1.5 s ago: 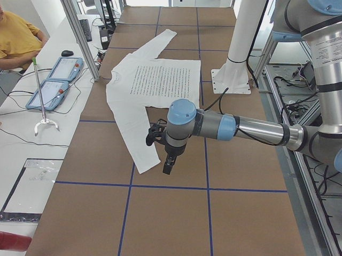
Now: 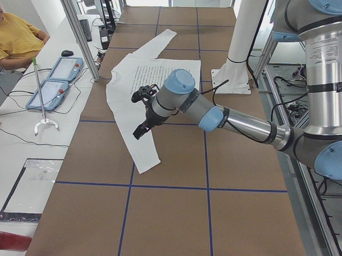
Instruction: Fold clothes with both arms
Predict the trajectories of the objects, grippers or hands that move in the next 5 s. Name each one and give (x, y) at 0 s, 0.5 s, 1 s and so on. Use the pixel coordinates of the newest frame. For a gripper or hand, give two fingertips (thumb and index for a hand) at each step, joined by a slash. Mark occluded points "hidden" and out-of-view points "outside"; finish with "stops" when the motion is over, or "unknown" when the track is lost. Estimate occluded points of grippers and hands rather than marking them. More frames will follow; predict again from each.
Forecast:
human hand on the left: (39, 51)/(41, 52) outside outside outside outside (31, 30)/(36, 33) (24, 28)/(27, 30) (22, 27)/(25, 29) (21, 26)/(25, 29) (20, 25)/(24, 28) (19, 23)/(23, 26)
human hand on the right: outside outside outside outside outside (33, 28)/(30, 31) (28, 25)/(26, 29) (26, 24)/(24, 28) (25, 24)/(22, 27) (23, 23)/(21, 26) (22, 21)/(19, 24)
robot's left gripper: (137, 137)/(151, 126) (136, 138)/(151, 127) (137, 138)/(151, 127) (137, 138)/(151, 127) (137, 138)/(152, 127) (137, 138)/(152, 127) (138, 138)/(152, 127) (138, 140)/(153, 129) (140, 152)/(153, 139) (145, 161)/(157, 147) (146, 162)/(158, 148)
robot's right gripper: (173, 1)/outside (169, 12)/(168, 8) (169, 25)/(169, 22) (171, 30)/(170, 27) (169, 32)/(169, 29) (169, 32)/(169, 29) (169, 31)/(169, 31) (166, 26)/(166, 26) (157, 17)/(157, 16) (147, 15)/(147, 15) (137, 37)/(137, 37)

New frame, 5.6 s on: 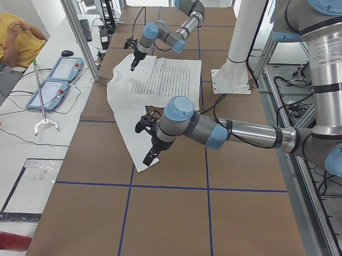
robot's left gripper: (147, 163)/(158, 149) (149, 165)/(160, 150) (142, 156)/(155, 143) (140, 149)/(153, 136) (147, 157)/(157, 144) (154, 163)/(164, 151) (152, 163)/(162, 152) (154, 161)/(163, 153) (152, 162)/(160, 154) (152, 162)/(158, 156) (154, 161)/(157, 158)
robot's right gripper: (133, 69)/(133, 69) (129, 76)/(133, 71) (127, 64)/(131, 56) (137, 37)/(137, 32) (150, 18)/(147, 13) (155, 14)/(152, 10) stops

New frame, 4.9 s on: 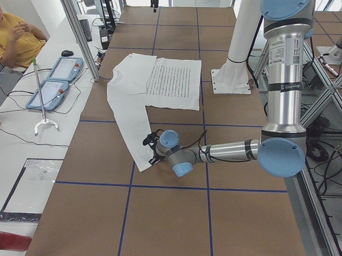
white long-sleeved printed shirt: (147, 93) (147, 92) (148, 90) (150, 86) (153, 83) stops
robot's left gripper: (154, 161)/(158, 158) (153, 157)/(154, 157) (138, 136)/(138, 135) (124, 94)/(124, 93) (134, 61)/(135, 61) (146, 57)/(146, 57) (153, 56)/(154, 54) (153, 62)/(158, 53) (144, 72)/(152, 63) (136, 84)/(146, 76) (136, 85)/(146, 77)
robot's right gripper: (155, 14)/(152, 9) (155, 14)/(152, 9) (155, 14)/(153, 9) (156, 14)/(153, 9) (156, 14)/(154, 10) (156, 14)/(154, 9) (156, 14)/(154, 9) (152, 20)/(150, 16) (147, 44)/(147, 38) (143, 65)/(144, 58) (145, 72)/(146, 66)

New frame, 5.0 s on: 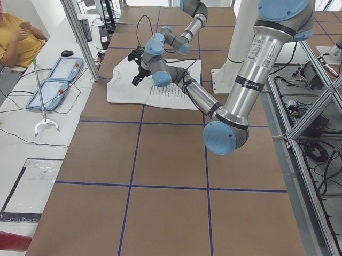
human hand on the left: (24, 30)/(28, 33) (24, 30)/(28, 33) (24, 30)/(28, 32) (24, 29)/(28, 32) (24, 29)/(28, 31) (23, 29)/(28, 31) (23, 29)/(28, 31) (23, 29)/(27, 31) (21, 27)/(26, 30) (19, 26)/(23, 28) (17, 24)/(21, 26)
robot's left gripper: (136, 85)/(146, 77) (136, 85)/(146, 77) (136, 85)/(146, 77) (136, 85)/(146, 77) (136, 86)/(146, 77) (136, 85)/(146, 77) (136, 85)/(146, 77) (136, 85)/(146, 77) (136, 85)/(146, 77) (138, 86)/(147, 77) (155, 92)/(161, 81)
robot's right gripper: (145, 72)/(146, 66) (147, 74)/(148, 68) (148, 74)/(148, 69) (149, 74)/(149, 70) (149, 74)/(149, 71) (149, 72)/(149, 72) (148, 65)/(148, 65) (150, 58)/(150, 58) (150, 58)/(150, 56) (152, 55)/(152, 48) (169, 50)/(170, 44)

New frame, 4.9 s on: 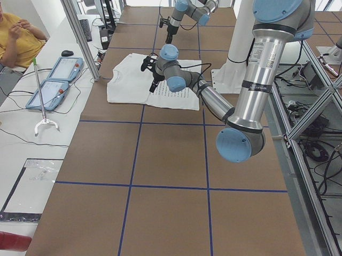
robot's left gripper: (150, 91)/(157, 80) (172, 97)/(175, 85) (186, 104)/(187, 93) (191, 108)/(192, 98) (194, 110)/(195, 100) (195, 110)/(196, 102) (196, 108)/(196, 104) (195, 104)/(195, 104) (197, 93)/(197, 93) (198, 88)/(198, 88) (198, 88)/(198, 88)
robot's right gripper: (165, 50)/(165, 44) (183, 52)/(184, 46) (187, 52)/(188, 47) (187, 52)/(188, 47) (187, 52)/(188, 47) (187, 52)/(188, 47) (187, 52)/(187, 47) (188, 53)/(189, 48) (195, 57)/(196, 52) (198, 61)/(198, 57) (197, 62)/(198, 58)

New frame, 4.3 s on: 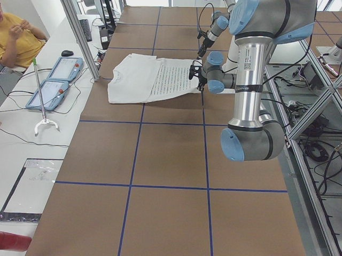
white long-sleeved printed shirt: (153, 79) (153, 79) (153, 79) (153, 79) (153, 79) (153, 78) (155, 78) (159, 78) (161, 79) (162, 82) (161, 84)
robot's left gripper: (198, 89)/(198, 88) (198, 88)/(198, 88) (198, 88)/(198, 88) (198, 88)/(198, 88) (198, 87)/(198, 87) (198, 87)/(198, 86) (199, 86)/(199, 86) (201, 84)/(201, 83) (207, 70)/(207, 69) (197, 68)/(197, 68) (166, 74)/(167, 74)
robot's right gripper: (198, 60)/(198, 55) (198, 62)/(198, 58) (197, 62)/(198, 58) (198, 63)/(198, 59) (198, 63)/(199, 59) (198, 63)/(199, 60) (198, 61)/(198, 61) (199, 49)/(199, 49) (200, 32)/(200, 32) (195, 26)/(195, 26) (179, 30)/(179, 30)

